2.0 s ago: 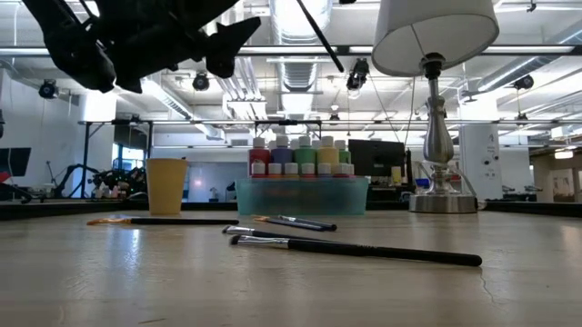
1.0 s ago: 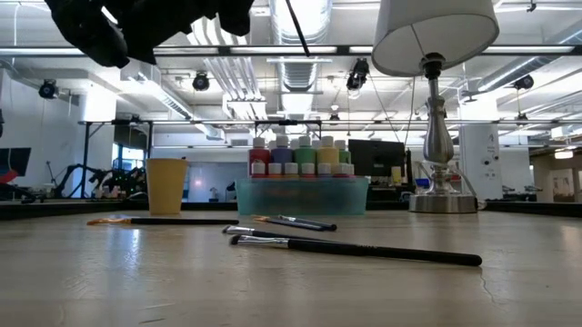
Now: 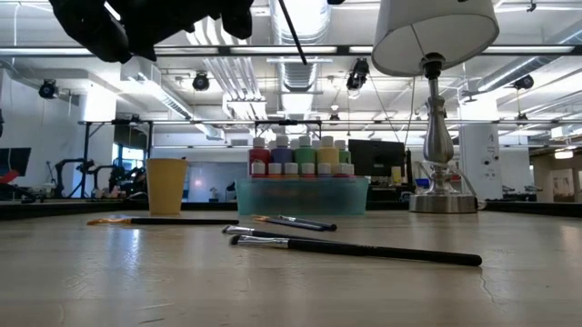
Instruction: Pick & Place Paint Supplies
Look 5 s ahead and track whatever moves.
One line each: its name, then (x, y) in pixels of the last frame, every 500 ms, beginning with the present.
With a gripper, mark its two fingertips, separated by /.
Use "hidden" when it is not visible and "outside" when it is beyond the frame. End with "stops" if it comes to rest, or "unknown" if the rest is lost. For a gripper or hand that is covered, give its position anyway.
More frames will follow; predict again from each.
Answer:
thin black paintbrush with reddish bristles: (284, 7) (285, 7) (282, 20) (248, 43) (218, 65) (188, 78) (172, 93) (172, 111) (169, 132) (164, 145) (166, 154)
robot's left gripper: outside outside outside (253, 23)/(253, 22) (223, 37)/(223, 36) (197, 51)/(198, 51) (177, 66)/(178, 66) (177, 90)/(178, 90) (174, 107)/(175, 107) (167, 119)/(169, 119) (170, 129)/(171, 129)
robot's right gripper: outside outside outside (369, 11)/(370, 26) outside/(384, 11) outside/(382, 16) outside/(381, 20) outside/(381, 22) outside/(381, 21) stops

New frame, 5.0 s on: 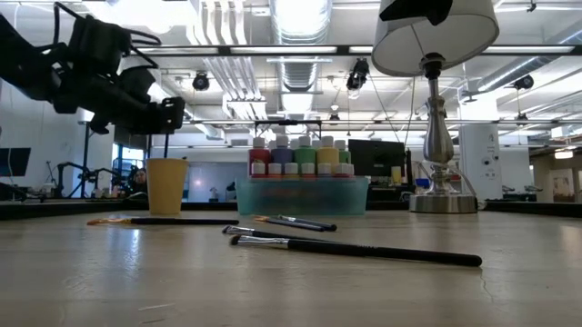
thin black paintbrush with reddish bristles: (166, 154) (167, 164) (168, 167) (176, 174) stops
robot's left gripper: (170, 129)/(171, 129) (171, 141)/(172, 141) (172, 145)/(175, 145) (174, 142)/(185, 141) (195, 107)/(208, 102) (239, 61)/(245, 49) (233, 47)/(236, 36) (169, 77)/(168, 67) (115, 131)/(109, 127) (98, 170)/(85, 168) (95, 189)/(85, 191)

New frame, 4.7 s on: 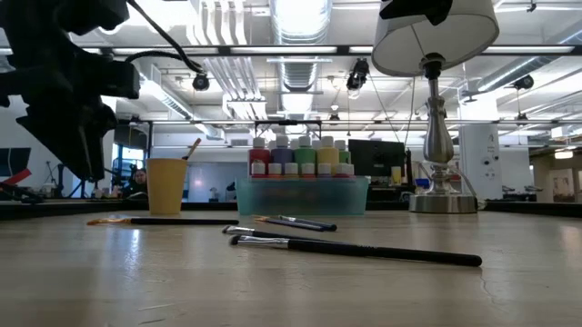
black paintbrush with gold ferrule and orange bristles: (164, 222) (164, 222) (164, 222) (165, 222) (161, 218) (183, 186) (198, 97) (198, 64) (191, 64) (185, 64) (166, 82)
robot's left gripper: (99, 173)/(87, 171) (103, 199)/(94, 201) (95, 222)/(85, 227) (91, 227)/(85, 230) (77, 231)/(77, 231) (109, 199)/(109, 199) (143, 97)/(143, 97) (156, 61)/(156, 61) (160, 49)/(160, 49) (158, 34)/(158, 34) (143, 37)/(143, 37)

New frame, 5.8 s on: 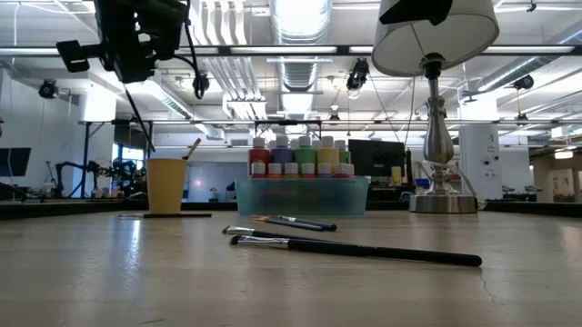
black paintbrush with gold ferrule and orange bristles: (136, 111) (149, 111) (158, 121) (160, 138) (161, 152) (166, 160) (164, 167) (158, 171) stops
robot's left gripper: (124, 77)/(123, 77) (129, 72)/(129, 72) (146, 85)/(146, 85) (153, 97)/(153, 97) (158, 111)/(158, 111) (163, 120)/(161, 120) (167, 120)/(162, 120) (170, 108)/(164, 109) (204, 61)/(202, 65) (231, 15)/(233, 12) (173, 99)/(173, 99)

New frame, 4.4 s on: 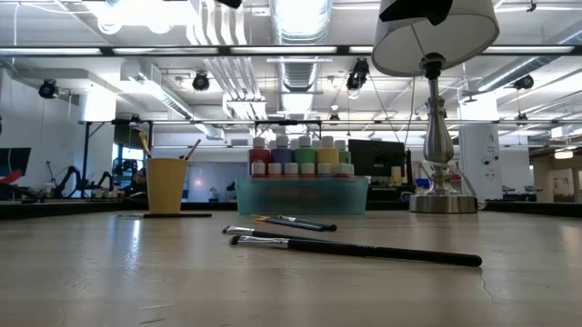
robot's left gripper: (237, 6)/(239, 3) (187, 87)/(187, 86) (133, 147)/(133, 152) (136, 171)/(137, 174) (119, 195)/(118, 199) (123, 201)/(123, 205) (121, 205)/(121, 208) (109, 216)/(109, 220) (113, 218)/(114, 221) stops

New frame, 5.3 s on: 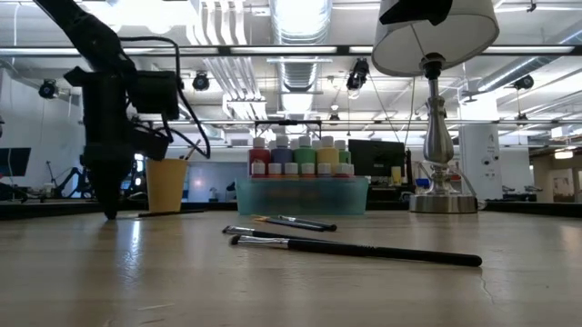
black paintbrush with silver ferrule: (158, 214) (160, 197) (179, 166) (224, 124) (249, 84) (250, 71) stops
robot's left gripper: (109, 216)/(109, 216) (106, 192)/(106, 192) (107, 173)/(107, 173) (183, 112)/(183, 112) (203, 61)/(203, 61) (197, 50)/(197, 50) (196, 48)/(196, 48) stops
robot's right gripper: outside/(381, 21) outside/(381, 21) outside (379, 8)/(349, 17) (330, 65)/(329, 38) (308, 90)/(308, 67) (298, 94)/(298, 77) (296, 89)/(296, 85) (294, 94)/(294, 94) (291, 96)/(291, 92) (291, 101)/(290, 93)

